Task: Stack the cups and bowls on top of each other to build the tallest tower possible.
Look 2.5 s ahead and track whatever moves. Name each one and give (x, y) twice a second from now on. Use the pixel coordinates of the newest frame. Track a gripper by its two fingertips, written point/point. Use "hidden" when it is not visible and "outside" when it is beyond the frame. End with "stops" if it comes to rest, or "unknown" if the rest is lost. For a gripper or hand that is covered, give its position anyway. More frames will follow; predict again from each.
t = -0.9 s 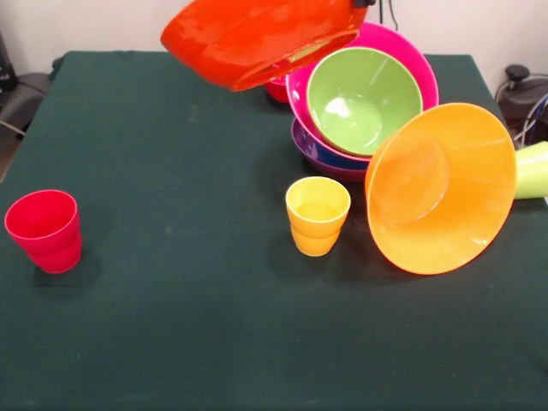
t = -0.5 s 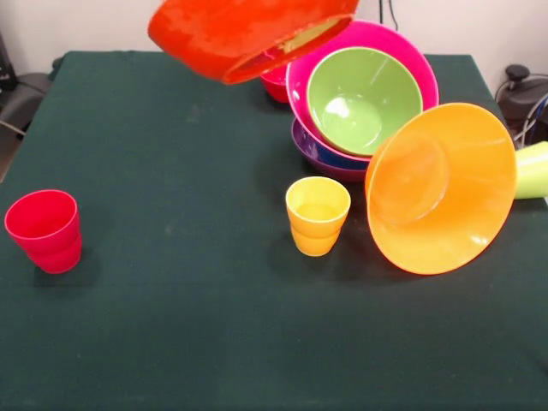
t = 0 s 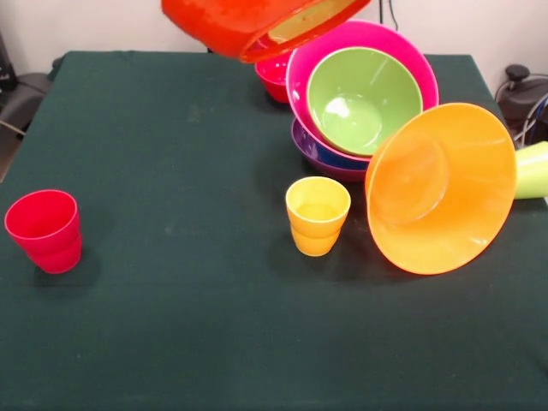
large red bowl: (269, 2) (317, 0) (361, 6) (381, 23) (384, 44) (385, 63)
gripper: outside outside outside outside (488, 13)/(488, 13) (480, 42)/(480, 42)

